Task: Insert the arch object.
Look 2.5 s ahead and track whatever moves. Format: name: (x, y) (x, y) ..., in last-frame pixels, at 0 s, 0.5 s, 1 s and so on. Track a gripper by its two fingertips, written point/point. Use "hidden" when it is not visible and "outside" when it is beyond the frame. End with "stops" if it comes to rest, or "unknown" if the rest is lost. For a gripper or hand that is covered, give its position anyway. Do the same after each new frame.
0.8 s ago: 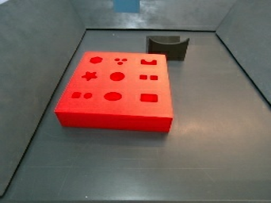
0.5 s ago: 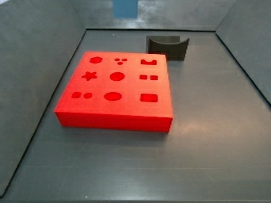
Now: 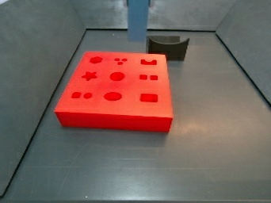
blue arch block: (138, 19) (149, 29) (154, 39) (156, 43) (153, 44) (150, 47)
gripper: (147, 4)/(127, 3) (157, 24)/(140, 23) (162, 34)/(146, 33) (162, 36)/(146, 36) (160, 38)/(144, 37) (157, 43)/(143, 42)

